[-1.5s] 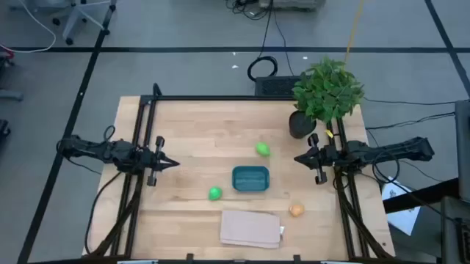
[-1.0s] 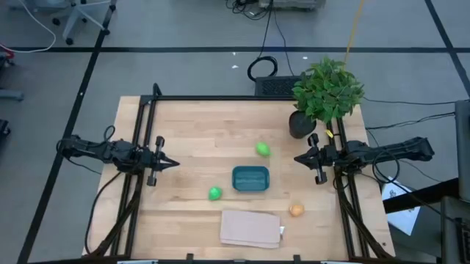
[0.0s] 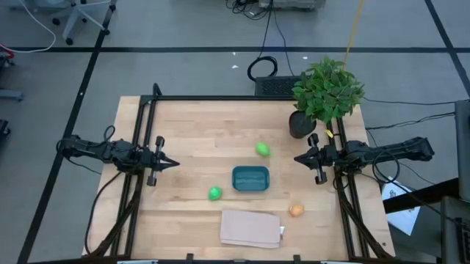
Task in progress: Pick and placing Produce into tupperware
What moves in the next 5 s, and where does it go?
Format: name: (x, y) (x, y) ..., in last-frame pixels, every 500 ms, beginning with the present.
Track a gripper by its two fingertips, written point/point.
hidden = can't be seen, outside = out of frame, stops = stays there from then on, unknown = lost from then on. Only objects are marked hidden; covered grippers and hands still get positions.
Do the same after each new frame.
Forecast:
robot's right gripper: (293, 160)/(293, 160) (293, 160)/(293, 160) (293, 160)/(293, 160) (293, 160)/(293, 160) (294, 160)/(294, 160) (294, 159)/(294, 159) (290, 163)/(290, 163) (279, 166)/(279, 166) (265, 166)/(265, 166) (256, 158)/(256, 158) (250, 152)/(250, 152)

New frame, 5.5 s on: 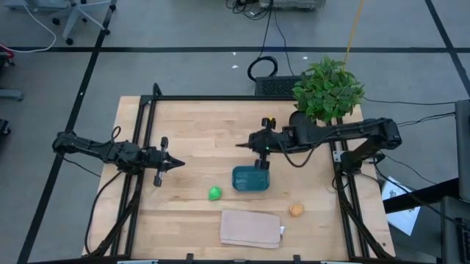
robot's right gripper: (252, 143)/(252, 143) (252, 143)/(252, 143) (251, 141)/(251, 141) (257, 142)/(257, 142) (260, 145)/(260, 145) (258, 147)/(262, 141) (258, 152)/(266, 140) (258, 151)/(265, 139) (260, 153)/(267, 142) (259, 154)/(267, 143) (259, 152)/(264, 144)

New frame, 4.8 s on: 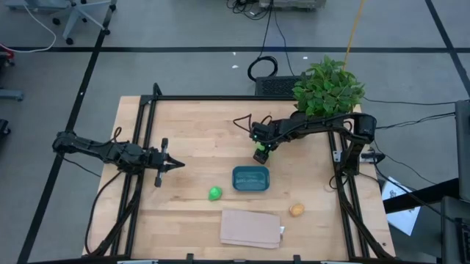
light green toy vegetable: (262, 147) (261, 146) (259, 144) (256, 141) (253, 140) (247, 142) (240, 150) (236, 158) (236, 163) (237, 164) (238, 172)
robot's right gripper: (259, 154)/(265, 143) (259, 151)/(263, 145) (256, 150)/(260, 143) (253, 147)/(257, 140) (251, 145)/(254, 138) (244, 146)/(247, 138) (238, 154)/(240, 145) (235, 166)/(235, 157) (237, 170)/(236, 161) (238, 170)/(236, 161) (241, 174)/(235, 166)

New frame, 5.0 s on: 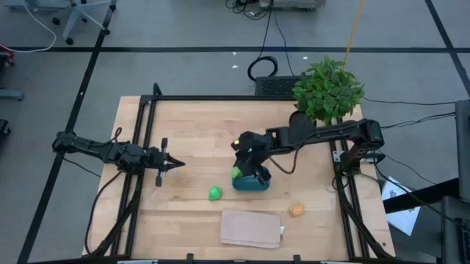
robot's right gripper: (241, 174)/(235, 166) (241, 178)/(234, 171) (243, 180)/(237, 173) (243, 182)/(237, 174) (243, 179)/(237, 173) (241, 178)/(236, 171) (243, 181)/(239, 173) stops

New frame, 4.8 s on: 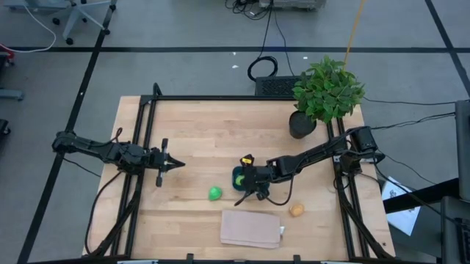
robot's right gripper: (244, 183)/(240, 174) (244, 182)/(241, 174) (244, 182)/(241, 173) (244, 182)/(241, 172) (245, 183)/(241, 173) (245, 183)/(241, 173) (245, 185)/(241, 173) (243, 184)/(239, 171) (242, 180)/(239, 168) (240, 174)/(240, 174) (243, 167)/(243, 167)

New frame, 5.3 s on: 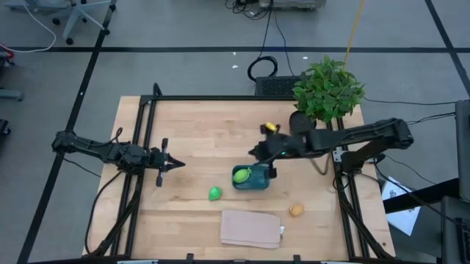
robot's right gripper: (250, 151)/(250, 151) (268, 140)/(268, 140) (285, 144)/(285, 144) (294, 150)/(294, 150) (297, 161)/(297, 161) (298, 155)/(298, 155) (301, 157)/(301, 157) (303, 163)/(303, 163) (298, 157)/(298, 157) stops

